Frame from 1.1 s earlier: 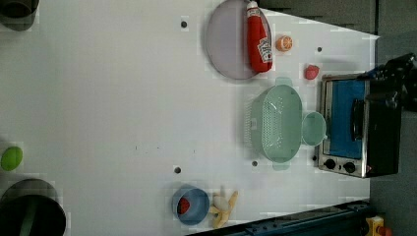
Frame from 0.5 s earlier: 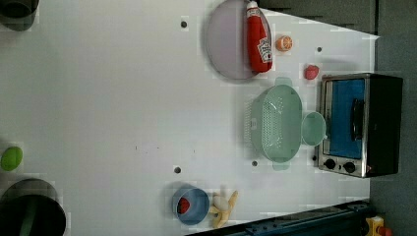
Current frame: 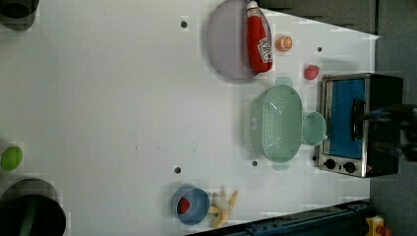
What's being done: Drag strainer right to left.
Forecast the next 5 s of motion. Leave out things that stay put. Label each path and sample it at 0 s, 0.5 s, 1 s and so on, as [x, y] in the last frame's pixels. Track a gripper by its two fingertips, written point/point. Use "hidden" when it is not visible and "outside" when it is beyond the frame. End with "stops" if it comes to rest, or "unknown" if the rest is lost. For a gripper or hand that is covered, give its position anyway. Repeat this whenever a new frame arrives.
green oval strainer: [276, 124] [276, 124] [276, 125] [276, 127] [278, 124] [263, 124] [243, 123] [225, 123] [210, 123] [197, 123] [182, 122]
black two-finger gripper: [362, 117]/[374, 146] [310, 112]/[321, 140] [278, 113]/[285, 140] [263, 118]/[266, 144] [264, 115]/[266, 142] [248, 115]/[249, 142] [224, 115]/[226, 143] [199, 115]/[202, 143] [184, 115]/[185, 144] [171, 114]/[169, 144] [155, 113]/[154, 145]

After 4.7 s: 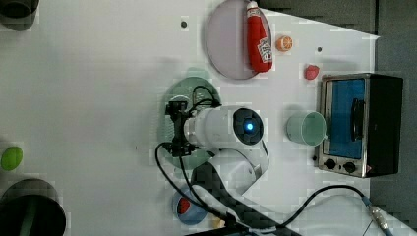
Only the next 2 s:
green oval strainer: [192, 123] [174, 121] [169, 123] stops
black two-finger gripper: [166, 113]/[162, 145] [148, 113]/[148, 146] [140, 113]/[141, 148] [148, 118]/[153, 150] [184, 110]/[201, 143]

